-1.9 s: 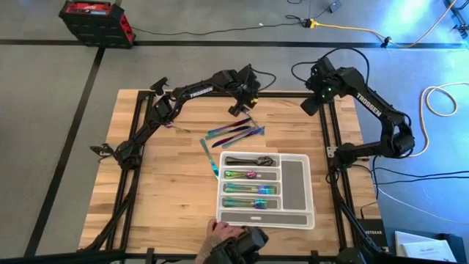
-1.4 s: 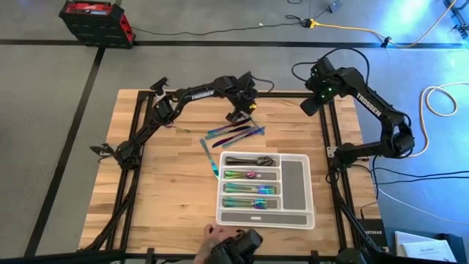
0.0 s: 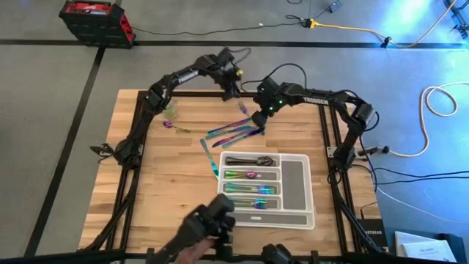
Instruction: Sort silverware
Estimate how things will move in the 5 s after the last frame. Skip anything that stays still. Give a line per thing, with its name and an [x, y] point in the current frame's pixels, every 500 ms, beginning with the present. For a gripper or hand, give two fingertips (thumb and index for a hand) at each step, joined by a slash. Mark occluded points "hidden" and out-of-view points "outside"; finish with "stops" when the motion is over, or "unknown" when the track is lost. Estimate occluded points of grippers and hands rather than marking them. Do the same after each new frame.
iridescent fork: [251, 119] [251, 119] [256, 112] [266, 96] [277, 79] [290, 67] [305, 57] [290, 62] [290, 63] [284, 67] [278, 70]
hand on the left: [215, 241]/[208, 232] [199, 243]/[193, 234] [190, 243]/[183, 235] outside outside outside outside outside outside outside outside
robot's left gripper: [240, 93]/[240, 97] [231, 80]/[230, 83] [225, 87]/[225, 89] [228, 92]/[228, 94] [238, 95]/[239, 96] [276, 90]/[278, 95] [284, 79]/[293, 89] [281, 74]/[291, 83] [283, 77]/[291, 84] [288, 82]/[288, 82] [285, 80]/[285, 80]
robot's right gripper: [254, 120]/[257, 117] [248, 122]/[252, 120] [249, 122]/[253, 119] [254, 118]/[255, 118] [270, 86]/[270, 86] [290, 62]/[290, 62] [304, 60]/[304, 60] [289, 62]/[289, 62] [289, 65]/[289, 65] [287, 67]/[287, 67] [295, 66]/[298, 65]

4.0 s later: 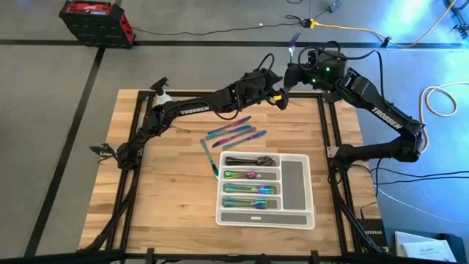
iridescent fork: [290, 63] [284, 67] [278, 70] [273, 74] [245, 135] [245, 183] [247, 184] [250, 186] [248, 186] [240, 188] [240, 188]
white cutlery tray: [265, 190] [265, 190] [265, 190] [265, 190] [265, 190] [265, 190] [265, 190] [265, 190] [263, 190] [256, 189] [255, 189]
robot's left gripper: [283, 77]/[291, 84] [288, 82]/[288, 82] [285, 80]/[285, 80] [263, 90]/[263, 90] [224, 146]/[224, 146] [228, 194]/[228, 194] [233, 191]/[233, 191] [233, 191]/[233, 191] [231, 192]/[232, 193] [225, 193]/[228, 195] [225, 190]/[228, 192]
robot's right gripper: [289, 65]/[289, 65] [287, 67]/[287, 67] [295, 66]/[298, 65] [317, 70]/[326, 67] [321, 80]/[330, 77] [315, 90]/[323, 85] [314, 91]/[322, 86] [315, 95]/[323, 90] stops

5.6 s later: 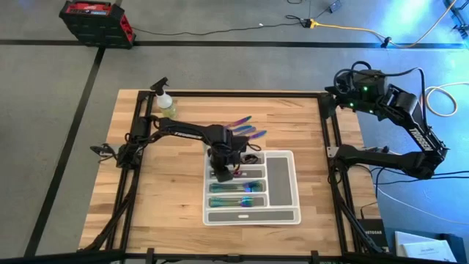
small purple spoon: hidden hidden hidden [176, 128] [176, 128] [176, 128] [176, 128] [176, 128] [177, 128] [186, 126] [215, 103]
robot's left gripper: [219, 176]/[221, 180] [228, 137]/[229, 143] [212, 113]/[214, 118] [183, 114]/[182, 119] [174, 120]/[172, 125] [175, 125]/[173, 129] [174, 126]/[171, 130] [175, 127]/[173, 132] [175, 129]/[174, 130] [184, 126]/[184, 126] [211, 102]/[211, 102]
robot's right gripper: [316, 95]/[323, 89] [316, 95]/[324, 88] [315, 95]/[323, 88] [314, 96]/[322, 89] [308, 104]/[316, 98] [308, 104]/[315, 98] [308, 104]/[315, 98] [305, 104]/[312, 99] [304, 104]/[311, 99] [303, 104]/[311, 98] [297, 106]/[303, 99]

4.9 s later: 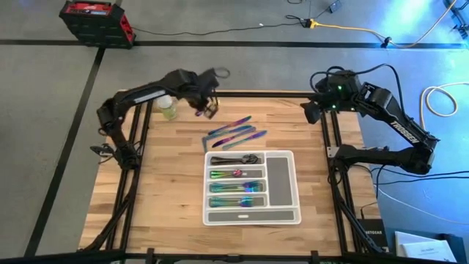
small purple spoon: [207, 110] [246, 75] [247, 69] [247, 66] [248, 68] [252, 62] [260, 67] [272, 98] [261, 143] [235, 171] [227, 173]
robot's left gripper: [202, 106]/[202, 106] [251, 75]/[251, 75] [251, 64]/[251, 64] [251, 64]/[251, 64] [254, 69]/[254, 69] [256, 69]/[256, 68] [264, 81]/[265, 83] [257, 130]/[261, 140] [203, 142]/[208, 152] [189, 157]/[194, 164] [187, 145]/[189, 152]
robot's right gripper: [301, 105]/[307, 100] [289, 86]/[292, 78] [278, 79]/[282, 66] [263, 75]/[268, 63] [258, 69]/[259, 66] [262, 63]/[262, 63] [275, 49]/[275, 49] [281, 93]/[281, 93] [265, 149]/[265, 149] [251, 165]/[251, 165] [230, 170]/[230, 170]

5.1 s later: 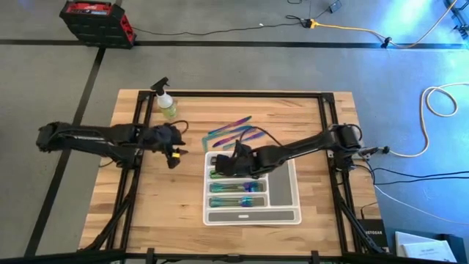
robot's left gripper: [186, 145]/[188, 151] [186, 145]/[187, 152] [187, 142]/[188, 149] [188, 141]/[189, 149] [199, 148]/[198, 155] [206, 142]/[202, 148] [207, 141]/[203, 146] [204, 145]/[201, 149] [182, 154]/[181, 158] [176, 168]/[175, 170] [182, 174]/[181, 177]
robot's right gripper: [228, 170]/[228, 170] [231, 170]/[231, 170] [229, 171]/[234, 172] [233, 166]/[240, 167] [243, 145]/[249, 141] [250, 144]/[255, 138] [253, 145]/[257, 140] [253, 144]/[257, 139] [253, 139]/[257, 133] [239, 142]/[243, 137] [234, 147]/[237, 142]

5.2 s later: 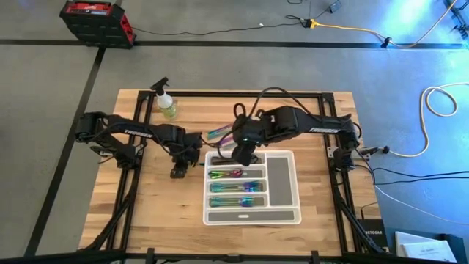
iridescent fork: [236, 187] [236, 187] [236, 187] [236, 187] [237, 187] [258, 190] stops
small purple spoon: [225, 174] [225, 174] [225, 174] [225, 174] [228, 174] [251, 175] stops
white cutlery tray: [251, 188] [251, 188] [251, 188] [251, 188] [253, 188] [273, 194] stops
robot's left gripper: [186, 169]/[186, 172] [208, 161]/[207, 165] [215, 149]/[215, 152] [193, 159]/[193, 159] [207, 166]/[207, 166] [242, 166]/[242, 166] [217, 149]/[217, 149] [188, 154]/[188, 154] [186, 156]/[186, 158] [188, 160]/[188, 166] [188, 156]/[187, 166]
robot's right gripper: [239, 142]/[243, 137] [256, 135]/[260, 129] [273, 123]/[277, 118] [272, 124]/[276, 118] [272, 122]/[277, 116] [272, 123]/[276, 117] [268, 123]/[272, 117] [225, 153]/[227, 147] [205, 158]/[205, 156] [212, 166]/[212, 166] [213, 166]/[213, 166]

